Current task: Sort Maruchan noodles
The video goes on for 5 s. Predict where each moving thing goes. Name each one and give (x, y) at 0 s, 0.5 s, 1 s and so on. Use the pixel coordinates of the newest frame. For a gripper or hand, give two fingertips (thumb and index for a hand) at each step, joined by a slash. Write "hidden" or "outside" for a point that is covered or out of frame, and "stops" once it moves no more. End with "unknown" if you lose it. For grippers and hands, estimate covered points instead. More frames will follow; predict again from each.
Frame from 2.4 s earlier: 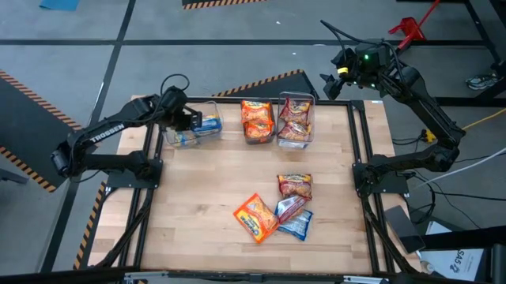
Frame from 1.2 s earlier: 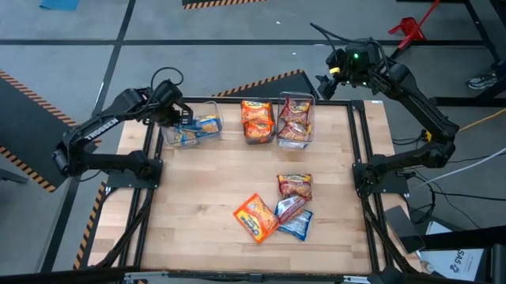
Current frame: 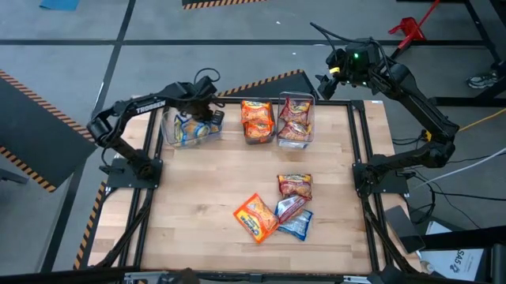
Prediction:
robot's left gripper: (211, 123)/(211, 123) (220, 118)/(221, 118) (209, 107)/(213, 109) (202, 105)/(206, 106) (205, 103)/(209, 105) (205, 111)/(208, 113) (198, 129)/(200, 130) (208, 113)/(211, 114) (209, 115)/(212, 116) (216, 103)/(218, 103) (232, 117)/(232, 118)
robot's right gripper: (316, 76)/(326, 63) (316, 76)/(326, 63) (316, 76)/(326, 64) (316, 76)/(326, 64) (316, 76)/(326, 64) (316, 77)/(326, 64) (316, 77)/(326, 64) (316, 76)/(326, 65) (316, 77)/(326, 65) (316, 77)/(326, 65) (315, 112)/(318, 100)

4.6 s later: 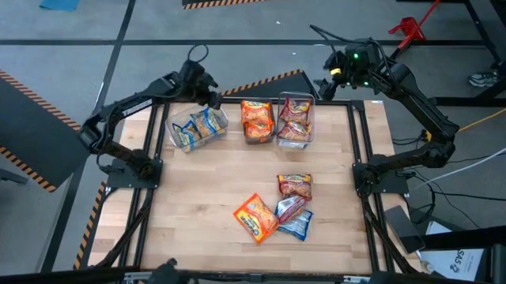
dark red and yellow noodle packet: (295, 187) (295, 187) (295, 187) (295, 187) (278, 192) (274, 192) (274, 192) (274, 192) (277, 192) (281, 190) (285, 189)
robot's left gripper: (220, 101)/(222, 102) (235, 122)/(236, 123) (235, 124)/(235, 126) (232, 143)/(232, 145) (230, 145)/(230, 147) (231, 149)/(231, 152) (251, 171)/(249, 179) (255, 178)/(253, 189) (263, 186)/(261, 198) (267, 184)/(266, 196) (270, 185)/(270, 188)
robot's right gripper: (313, 81)/(322, 69) (315, 122)/(317, 110) (313, 168)/(314, 155) (315, 177)/(319, 164) (283, 181)/(286, 169) (272, 154)/(274, 139) (302, 146)/(307, 129) (311, 150)/(318, 134) stops

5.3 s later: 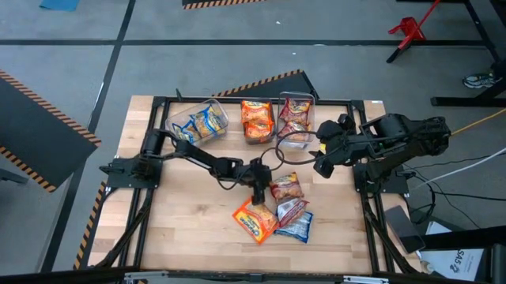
dark red and yellow noodle packet: (286, 189) (277, 170) (284, 141) (286, 123) (294, 125) (298, 128) (293, 127) (289, 126) (293, 129) stops
robot's left gripper: (272, 184)/(272, 185) (276, 161)/(276, 161) (286, 131)/(286, 131) (284, 109)/(284, 109) (297, 111)/(297, 111) (301, 120)/(301, 120) (289, 124)/(290, 124) (282, 125)/(283, 128) (283, 118)/(285, 122) (302, 120)/(303, 123) (291, 130)/(291, 132)
robot's right gripper: (309, 152)/(318, 137) (310, 143)/(319, 129) (312, 135)/(322, 120) (312, 129)/(323, 113) (313, 128)/(324, 113) (313, 128)/(324, 113) (313, 125)/(325, 110) (313, 124)/(325, 108) (314, 125)/(326, 109) (315, 127)/(326, 111) (318, 126)/(329, 109)

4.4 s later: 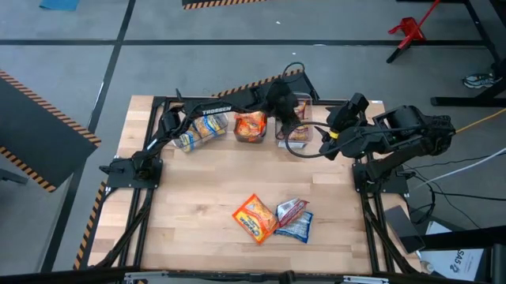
dark red and white noodle packet: (291, 211) (291, 211) (291, 211) (291, 211) (291, 211) (291, 211) (289, 208) (282, 200) (277, 194) stops
robot's left gripper: (299, 119)/(300, 123) (294, 131)/(295, 133) (293, 125)/(294, 126) (271, 126)/(271, 130) (270, 171)/(269, 177) (276, 201)/(277, 206) (274, 210)/(275, 214) (274, 206)/(276, 211) (270, 191)/(273, 195) (274, 166)/(277, 175) (279, 170)/(279, 179)
robot's right gripper: (315, 126)/(326, 110) (318, 126)/(328, 110) (320, 124)/(330, 108) (322, 132)/(331, 115) (322, 149)/(327, 132) (328, 185)/(330, 169) (312, 204)/(314, 190) (288, 198)/(289, 184) (277, 172)/(280, 159) (301, 165)/(305, 152) (305, 159)/(310, 148)

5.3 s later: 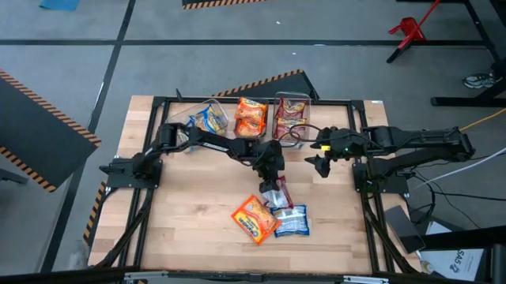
dark red and white noodle packet: (277, 194) (279, 198) (286, 186) (293, 137) (288, 94) (292, 97) (295, 101) (290, 98) (289, 104) (288, 110) (287, 113)
human hand: outside outside outside outside outside (259, 282)/(260, 272) (262, 278)/(265, 267) (260, 275)/(264, 262) (263, 278)/(265, 268) (266, 282)/(266, 274) outside
robot's left gripper: (279, 181)/(279, 189) (282, 189)/(281, 192) (286, 181)/(286, 181) (291, 125)/(291, 126) (280, 83)/(281, 83) (287, 87)/(287, 87) (292, 92)/(292, 92) (290, 88)/(290, 89) (290, 96)/(290, 97) (293, 108)/(293, 112) (294, 113)/(294, 117)
robot's right gripper: (305, 159)/(310, 148) (305, 159)/(310, 148) (309, 156)/(315, 145) (320, 138)/(327, 130) (321, 130)/(330, 124) (320, 128)/(330, 122) (321, 128)/(331, 122) (321, 129)/(331, 123) stops

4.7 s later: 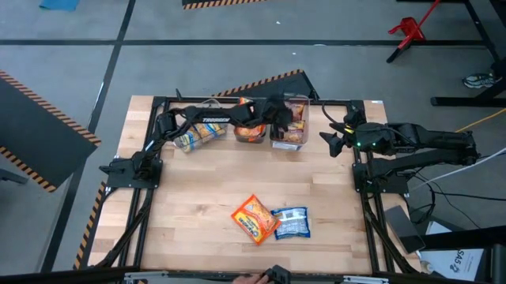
blue and white noodle packet: (291, 222) (291, 222) (291, 222) (291, 222) (291, 222) (278, 208) (257, 183) (253, 177) (252, 174) stops
orange noodle packet: (255, 219) (255, 219) (255, 219) (255, 219) (255, 219) (247, 220) (236, 220) stops
robot's left gripper: (290, 112)/(290, 116) (293, 119)/(293, 123) (278, 102)/(279, 106) (249, 116)/(249, 121) (230, 136)/(230, 142) (222, 147)/(221, 153) (223, 137)/(222, 143) (216, 150)/(217, 159) (238, 156)/(242, 165) (238, 173)/(242, 183) (236, 174)/(241, 181)
robot's right gripper: (320, 133)/(329, 126) (319, 131)/(329, 122) (298, 126)/(306, 114) (295, 167)/(296, 156) (316, 220)/(319, 208) (287, 220)/(292, 208) (256, 163)/(262, 155) (274, 169)/(276, 160) (306, 146)/(312, 136) stops

